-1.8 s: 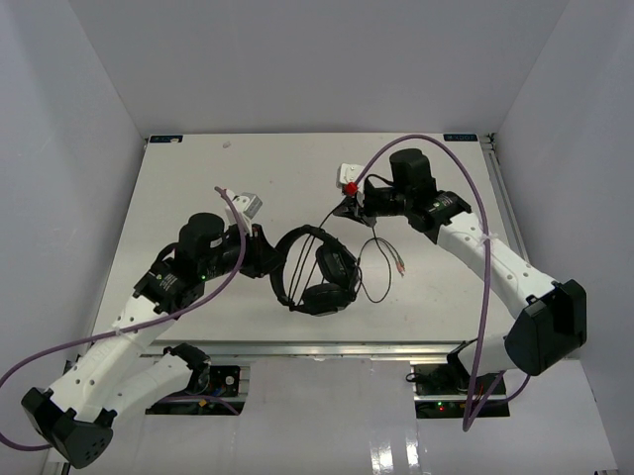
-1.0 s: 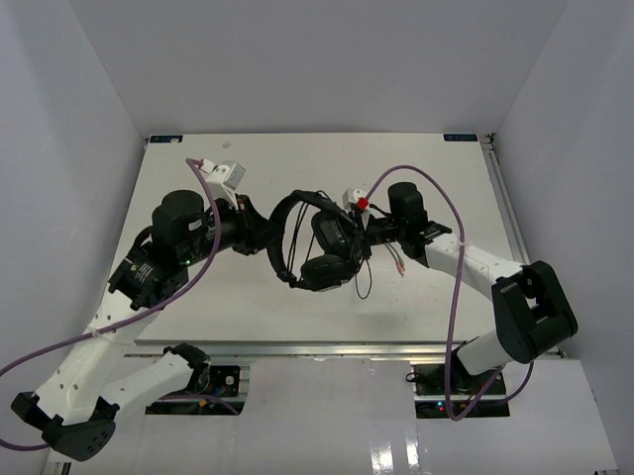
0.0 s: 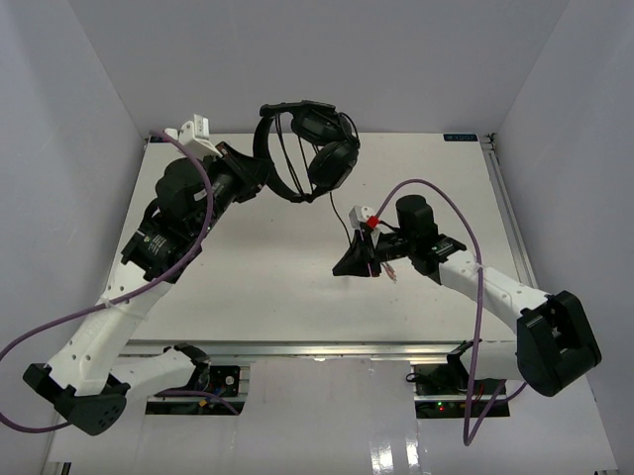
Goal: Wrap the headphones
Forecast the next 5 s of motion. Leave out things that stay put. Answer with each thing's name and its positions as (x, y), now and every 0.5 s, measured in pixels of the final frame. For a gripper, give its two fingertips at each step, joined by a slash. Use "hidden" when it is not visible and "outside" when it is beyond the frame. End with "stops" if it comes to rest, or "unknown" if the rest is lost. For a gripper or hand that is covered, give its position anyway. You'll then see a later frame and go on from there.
black headphones: (307, 150) (304, 143) (309, 164) (312, 188) (306, 174) (308, 170) (302, 161) (297, 163) (306, 195) (316, 227) (323, 239)
black headphone cable with plugs: (323, 182) (319, 178) (323, 189) (321, 203) (315, 189) (315, 188) (308, 182) (302, 181) (302, 204) (321, 234) (329, 243)
robot's left gripper: (269, 162)/(271, 161) (263, 157)/(265, 155) (265, 169)/(267, 168) (272, 204)/(274, 203) (269, 191)/(271, 190) (277, 192)/(279, 190) (273, 184)/(275, 182) (268, 186)/(269, 185) (270, 210)/(272, 209) (281, 228)/(283, 227) (289, 236)/(291, 237)
robot's right gripper: (332, 272)/(332, 271) (336, 279)/(336, 279) (355, 250)/(355, 249) (367, 243)/(367, 243) (371, 256)/(371, 256) (363, 255)/(362, 255) (353, 258)/(353, 258) (346, 258)/(346, 257) (345, 238)/(344, 238) (348, 211)/(348, 210) (354, 204)/(354, 204)

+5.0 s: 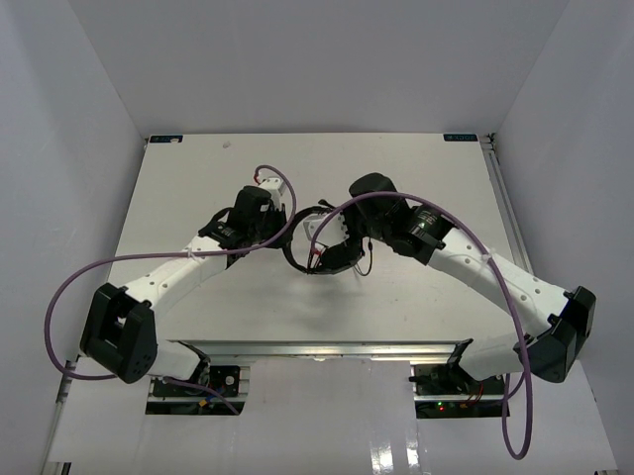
black headphones: (324, 239) (329, 248) (333, 257) (333, 270) (327, 268) (317, 272) (316, 269) (314, 269) (313, 272) (312, 267) (311, 254)
black headphone cable with plugs: (330, 243) (331, 243) (331, 245) (328, 254) (318, 265) (310, 263) (306, 263) (304, 260) (307, 255) (309, 252) (308, 248)
robot's left gripper: (289, 237)/(291, 237) (301, 240)/(303, 241) (303, 247)/(305, 247) (305, 257)/(306, 258) (296, 253)/(298, 254) (285, 251)/(287, 252) (283, 252)/(285, 253) (282, 250)/(284, 251) (279, 259)/(281, 260) (274, 257)/(276, 258) (273, 239)/(275, 240)
robot's right gripper: (354, 204)/(354, 204) (346, 196)/(346, 195) (345, 194)/(346, 191) (343, 182)/(344, 178) (358, 214)/(360, 199) (342, 250)/(340, 225) (313, 253)/(312, 231) (301, 247)/(301, 247) (332, 209)/(332, 208) (341, 212)/(341, 212) (342, 223)/(342, 222)

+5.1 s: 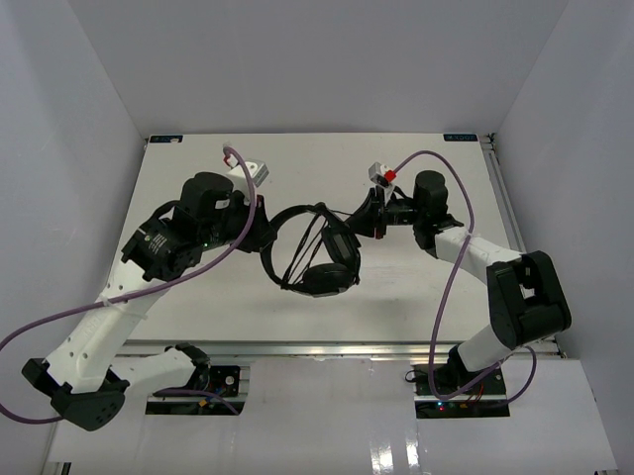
black headphones: (311, 250) (320, 220) (330, 188) (320, 175) (306, 164) (302, 167) (315, 184) (330, 239) (334, 267) (335, 271) (336, 273)
black headphone cable with plugs: (308, 247) (312, 222) (320, 200) (315, 189) (305, 182) (301, 187) (313, 199) (327, 240) (329, 269) (329, 275) (329, 276)
robot's left gripper: (274, 234)/(276, 235) (280, 210)/(282, 210) (287, 183)/(290, 184) (273, 167)/(275, 167) (260, 178)/(262, 177) (263, 169)/(265, 167) (281, 200)/(283, 199) (296, 252)/(298, 252) (300, 263)/(303, 264) (301, 266)/(304, 266) (303, 268)/(305, 269)
robot's right gripper: (339, 226)/(339, 226) (324, 235)/(323, 231) (321, 232)/(320, 230) (325, 239)/(324, 236) (330, 237)/(330, 236) (345, 262)/(345, 261) (356, 241)/(356, 241) (355, 222)/(355, 222) (348, 224)/(348, 223) (338, 226)/(338, 226) (338, 232)/(337, 229)

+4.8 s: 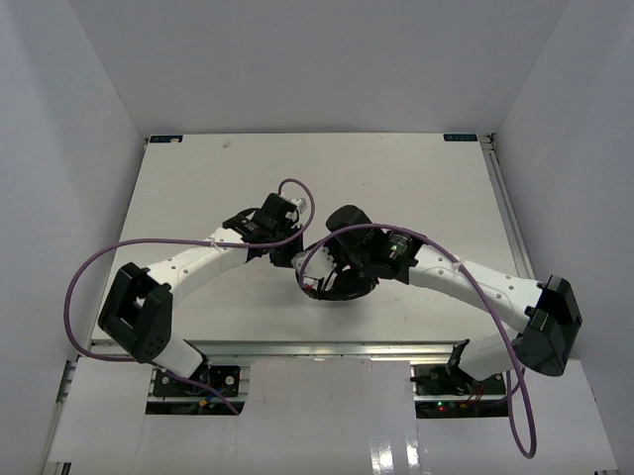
black headphones: (337, 271) (334, 276) (332, 280) (332, 284) (331, 282) (332, 282) (332, 280) (332, 280) (332, 279) (334, 274) (335, 269)
robot's left gripper: (303, 267)/(305, 267) (301, 271)/(303, 272) (298, 276)/(300, 276) (298, 281)/(301, 281) (298, 279)/(300, 279) (298, 278)/(300, 278) (300, 277)/(302, 277) (301, 277)/(303, 277) (299, 279)/(301, 279) (300, 278)/(302, 278) (302, 273)/(304, 273)
robot's right gripper: (339, 229)/(338, 228) (341, 236)/(336, 228) (352, 245)/(337, 220) (366, 245)/(351, 216) (367, 237)/(358, 204) (387, 307)/(363, 284) (360, 315)/(338, 304) (350, 306)/(334, 300) (344, 304)/(343, 303) (320, 288)/(319, 288) (326, 252)/(326, 252)

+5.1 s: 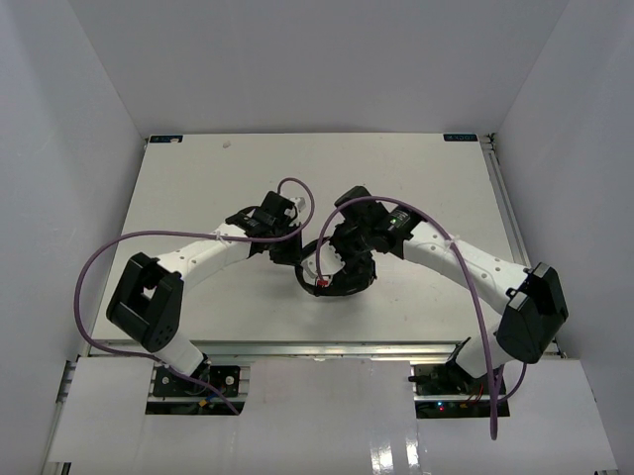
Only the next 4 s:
black headphones: (336, 267) (328, 245) (319, 226) (318, 223) (319, 218) stops
black headphone cable with plugs: (332, 267) (324, 246) (318, 226) (318, 223) (320, 219) stops
robot's left gripper: (302, 264)/(304, 265) (293, 237)/(295, 237) (283, 230)/(285, 229) (281, 228)/(284, 227) (275, 226)/(294, 223) (267, 221)/(293, 216) (259, 225)/(289, 222) (247, 244)/(273, 256) (250, 259)/(274, 271)
robot's right gripper: (333, 246)/(333, 246) (335, 221)/(335, 220) (328, 214)/(328, 214) (324, 211)/(324, 210) (326, 210)/(328, 201) (329, 212)/(335, 187) (345, 208)/(357, 179) (397, 194)/(428, 175) (433, 235)/(468, 230)

